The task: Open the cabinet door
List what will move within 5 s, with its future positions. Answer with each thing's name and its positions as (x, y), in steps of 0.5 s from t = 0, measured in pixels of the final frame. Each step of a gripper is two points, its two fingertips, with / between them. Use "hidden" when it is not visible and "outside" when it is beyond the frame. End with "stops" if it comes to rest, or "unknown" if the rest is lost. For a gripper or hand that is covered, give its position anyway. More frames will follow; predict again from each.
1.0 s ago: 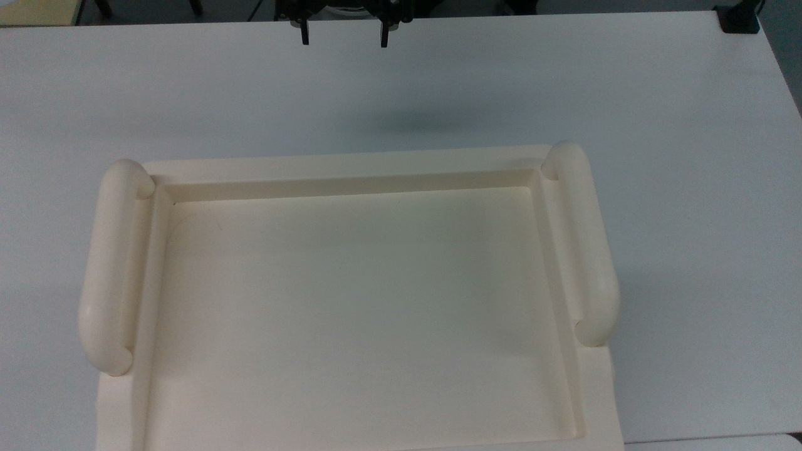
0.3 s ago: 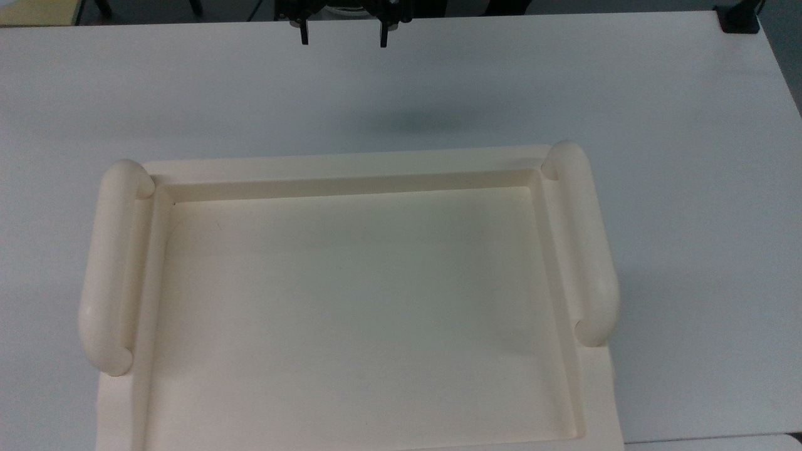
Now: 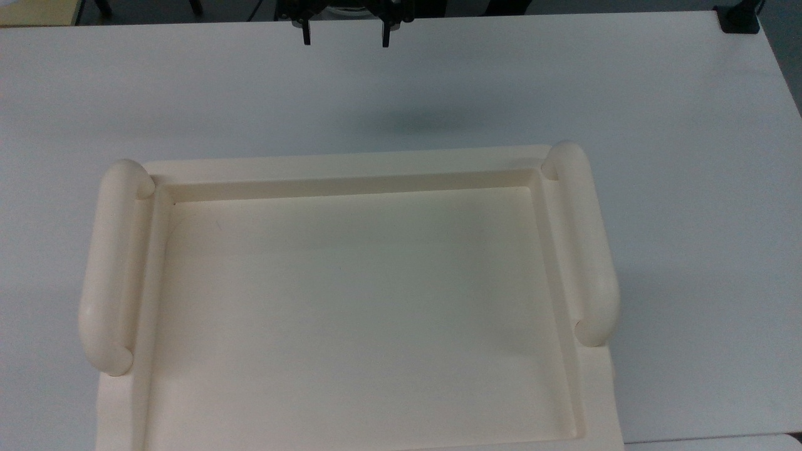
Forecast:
cream plastic cabinet door: hidden hidden hidden hidden hidden hidden hidden hidden (341, 171) (320, 149) (307, 139)
gripper: (314, 41)/(385, 43) (350, 62)/(424, 59) (411, 124)/(490, 117) (428, 172)/(513, 166) (427, 197)/(504, 193) (441, 206)/(496, 203) (463, 204)/(483, 203) (459, 177)/(473, 177) (384, 113)/(442, 116) outside (381, 23)/(469, 19)

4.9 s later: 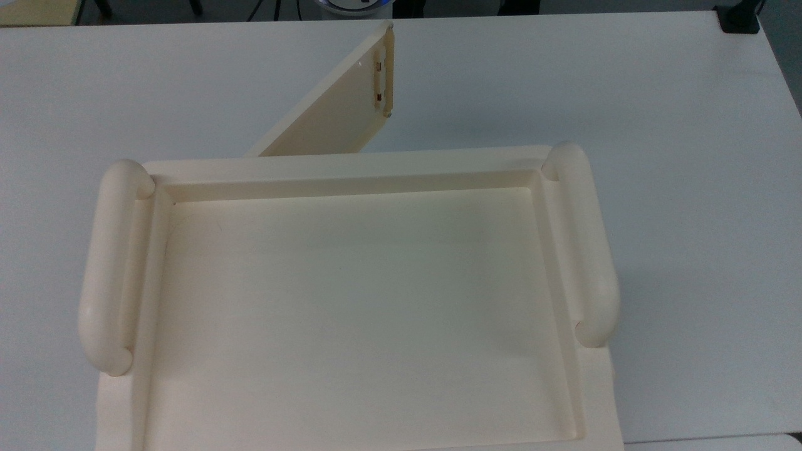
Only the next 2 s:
cream plastic cabinet door: (309, 140) (300, 134) (228, 117) (216, 116) (247, 115)
gripper: (368, 0)/outside (391, 71)/(473, 65) (308, 63)/(388, 65) (325, 65)/(398, 64) (313, 60)/(383, 59)

